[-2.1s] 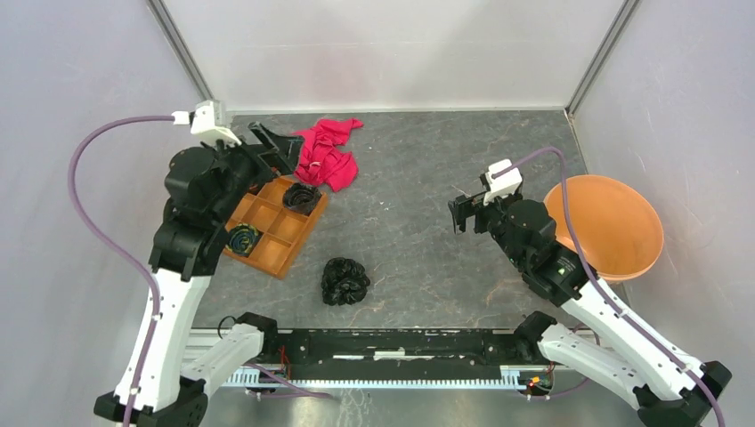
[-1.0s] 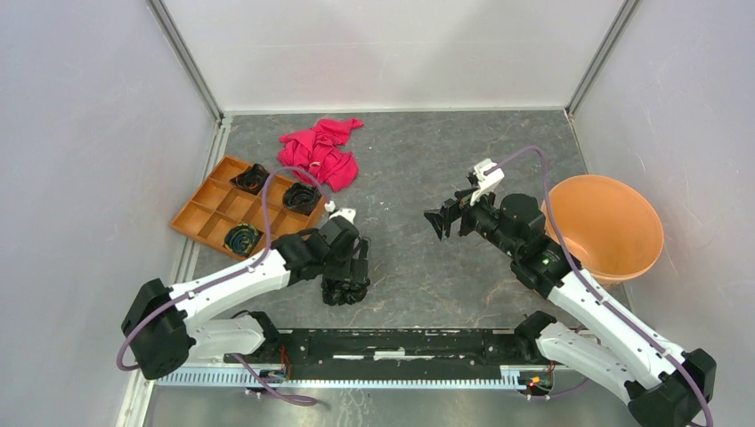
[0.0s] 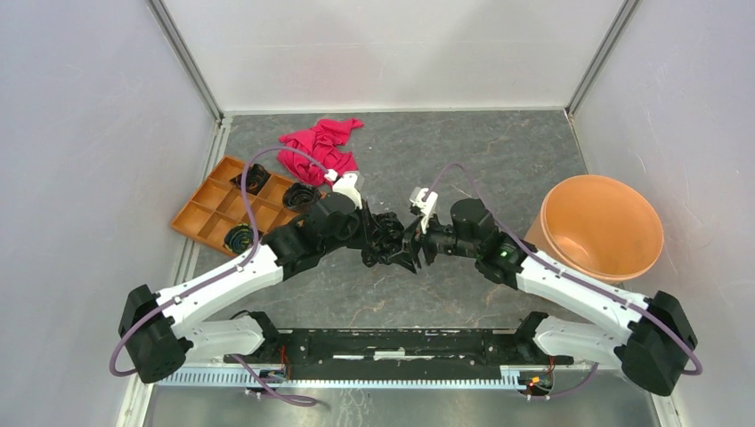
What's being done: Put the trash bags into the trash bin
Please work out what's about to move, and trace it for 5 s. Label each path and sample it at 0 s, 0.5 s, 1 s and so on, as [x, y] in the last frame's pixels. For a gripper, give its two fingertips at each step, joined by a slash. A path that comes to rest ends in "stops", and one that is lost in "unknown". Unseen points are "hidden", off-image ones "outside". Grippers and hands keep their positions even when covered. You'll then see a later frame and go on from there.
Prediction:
large black trash bag: [383, 239] [397, 258] [400, 257] [397, 241] [389, 218] [380, 224] [366, 227] [345, 213] [343, 196] [383, 224] [390, 232]
robot's left gripper: [380, 230]/[382, 230] [344, 227]/[370, 223] [369, 242]/[390, 238] [388, 241]/[388, 241] [346, 176]/[346, 176] [346, 177]/[346, 177] [327, 146]/[327, 146] [312, 138]/[312, 138] [389, 243]/[389, 243] [380, 208]/[407, 215] [364, 217]/[395, 221]
robot's right gripper: [389, 257]/[400, 236] [412, 269]/[414, 267] [411, 259]/[427, 242] [412, 252]/[413, 250] [422, 213]/[422, 213] [415, 232]/[428, 221] [423, 210]/[454, 192] [422, 216]/[453, 197] [425, 215]/[456, 197] [426, 223]/[456, 203] [425, 239]/[451, 213]

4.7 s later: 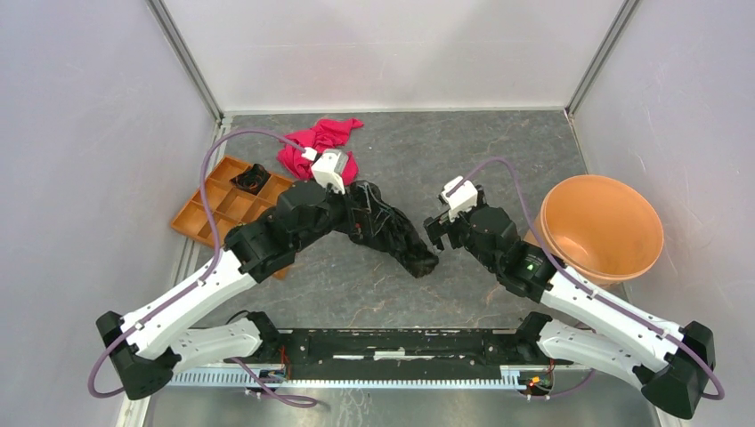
large black trash bag: [389, 228] [391, 236] [391, 240] [388, 244] [387, 247] [379, 252] [377, 258] [379, 260] [383, 257] stops
robot's left gripper: [358, 204]/[389, 209] [386, 234]/[412, 238] [400, 243]/[401, 243] [378, 252]/[378, 252] [350, 261]/[350, 261] [335, 279]/[335, 279] [336, 281]/[336, 281] [334, 282]/[334, 282] [330, 279]/[349, 273] [348, 288]/[368, 281] [352, 271]/[352, 271]
robot's right gripper: [427, 225]/[457, 204] [426, 255]/[447, 231] [428, 269]/[448, 248] [415, 270]/[432, 252] [427, 241]/[427, 241] [436, 243]/[450, 233] [390, 258]/[400, 231] [396, 260]/[401, 240] [412, 228]/[412, 228] [414, 230]/[414, 230] [420, 241]/[425, 236]

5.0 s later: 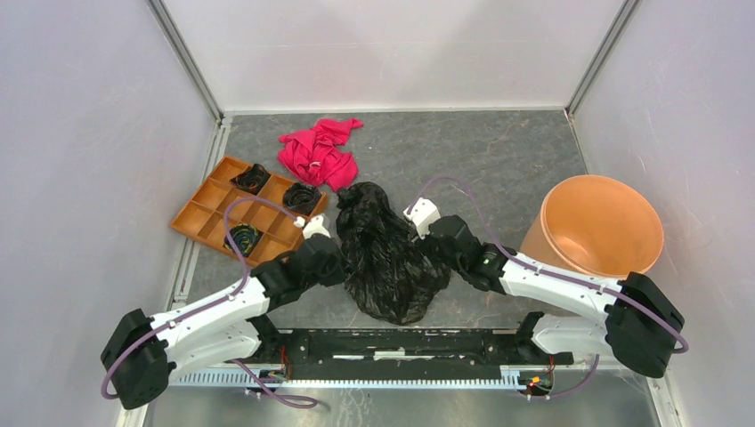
large black trash bag: [387, 255] [385, 255] [385, 255] [389, 246] [397, 159] [394, 131] [381, 168] [379, 212] [383, 219] [390, 227] [390, 231]
robot's left gripper: [352, 268]/[352, 268] [347, 268]/[347, 268] [346, 268]/[346, 268] [344, 265]/[344, 265] [366, 118]/[366, 118] [338, 235]/[338, 235] [334, 136]/[334, 136] [340, 269]/[340, 269] [346, 213]/[346, 213] [369, 179]/[369, 179] [336, 182]/[336, 182]
robot's right gripper: [418, 243]/[427, 235] [404, 262]/[417, 235] [400, 254]/[409, 236] [411, 225]/[411, 225] [424, 125]/[424, 125] [430, 231]/[430, 231] [442, 153]/[442, 153] [431, 250]/[431, 250] [439, 214]/[439, 214] [460, 200]/[460, 200] [436, 182]/[436, 182]

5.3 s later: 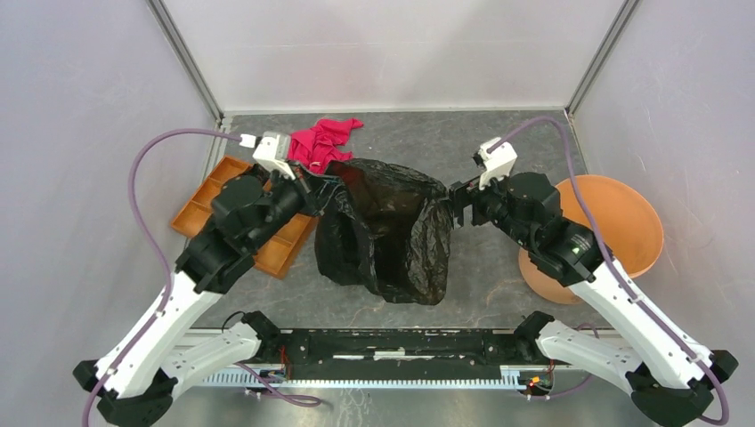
large black trash bag: [385, 230] [379, 231] [375, 233] [368, 234] [355, 234] [342, 225] [331, 214] [314, 215] [302, 220] [302, 223] [306, 214]
orange trash bin: [593, 237] [593, 237] [590, 241] [528, 220] [483, 207] [478, 206] [478, 206] [478, 206] [478, 206] [464, 202] [437, 196]
robot's left gripper: [339, 177]/[339, 177] [335, 178]/[335, 178] [328, 182]/[328, 182] [317, 184]/[317, 184] [304, 182]/[304, 182] [304, 176]/[304, 176] [286, 161]/[286, 161] [275, 159]/[275, 159] [271, 157]/[271, 157] [280, 157]/[280, 157] [287, 158]/[287, 158]
robot's right gripper: [443, 198]/[476, 182] [524, 208]/[569, 211] [531, 227]/[546, 227] [475, 213]/[477, 213] [435, 223]/[438, 220] [426, 196]/[446, 174] [387, 185]/[414, 158] [350, 184]/[367, 161] [388, 189]/[415, 167] [418, 212]/[428, 203] [403, 230]/[403, 229]

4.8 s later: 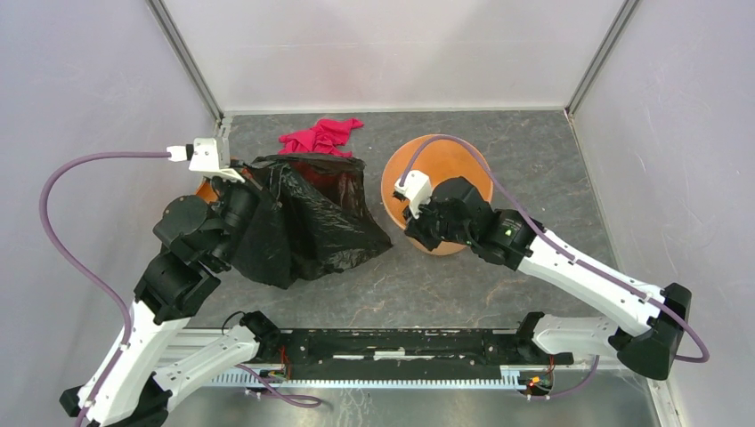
large black trash bag: [303, 219] [313, 203] [317, 197] [322, 197] [374, 156] [438, 143] [433, 152] [427, 164] [427, 170] [424, 166] [418, 168]
robot's left gripper: [283, 157]/[283, 157] [285, 158]/[285, 158] [269, 151]/[269, 151] [263, 141]/[263, 141] [352, 71]/[352, 71] [390, 64]/[390, 64] [370, 98]/[370, 98] [371, 135]/[371, 135] [366, 145]/[366, 145] [343, 160]/[366, 166] [372, 182]/[385, 175]
robot's right gripper: [407, 229]/[407, 229] [399, 236]/[409, 222] [379, 176]/[406, 148] [358, 156]/[358, 156] [456, 82]/[456, 82] [501, 98]/[501, 98] [470, 116]/[470, 116] [440, 144]/[440, 144] [429, 166]/[429, 166] [427, 152]/[427, 152] [420, 159]/[420, 159]

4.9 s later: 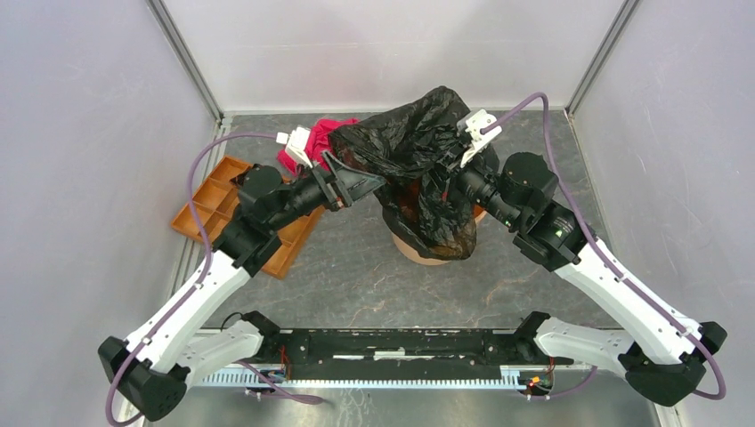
large black trash bag: [418, 168] [420, 169] [419, 171] [422, 173] [427, 177] [421, 201] [423, 206] [428, 192] [430, 190] [425, 189] [441, 169]
robot's left gripper: [369, 183]/[383, 178] [379, 168]/[387, 156] [379, 159]/[379, 159] [368, 165]/[368, 165] [374, 173]/[374, 173] [373, 167]/[373, 167] [397, 158]/[397, 158] [414, 128]/[414, 128] [421, 127]/[421, 127] [437, 128]/[437, 128] [383, 145]/[406, 146]
robot's right gripper: [421, 158]/[421, 158] [410, 173]/[410, 173] [405, 193]/[418, 176] [451, 143]/[492, 124] [421, 98]/[451, 85] [420, 184]/[432, 176] [423, 197]/[442, 186] [459, 165]/[498, 149] [453, 175]/[488, 151] [405, 184]/[436, 166] [477, 156]/[477, 156]

